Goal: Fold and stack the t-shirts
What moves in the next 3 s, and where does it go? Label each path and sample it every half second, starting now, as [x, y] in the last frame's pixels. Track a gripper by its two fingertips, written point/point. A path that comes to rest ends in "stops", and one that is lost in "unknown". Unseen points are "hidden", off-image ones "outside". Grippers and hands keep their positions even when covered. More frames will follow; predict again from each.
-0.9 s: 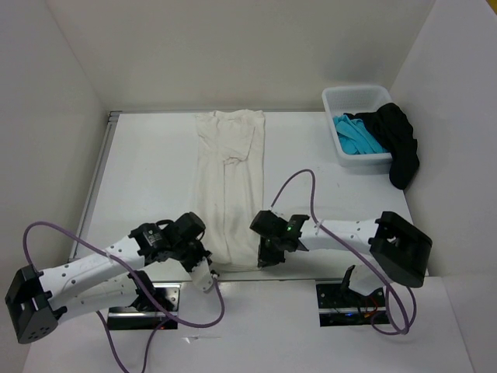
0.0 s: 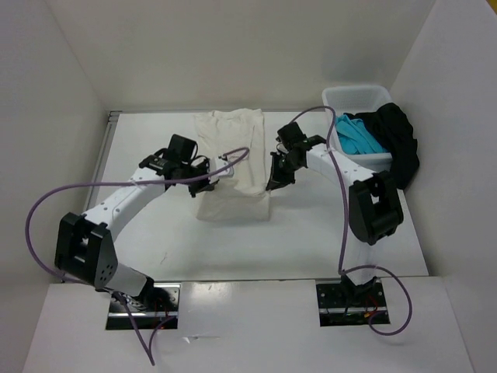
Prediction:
white t-shirt: [232, 166] [232, 160] [231, 158] stops
robot's left gripper: [214, 189]/[214, 189] [212, 158]/[212, 158] [207, 156]/[207, 156] [198, 157]/[203, 162] [184, 150]/[195, 165] [199, 195]/[202, 215] [199, 191]/[201, 202]
robot's right gripper: [268, 189]/[268, 189] [259, 156]/[259, 156] [258, 158]/[265, 161] [266, 154]/[273, 156] [269, 188]/[282, 192] [257, 192]/[270, 196] [257, 195]/[267, 199]

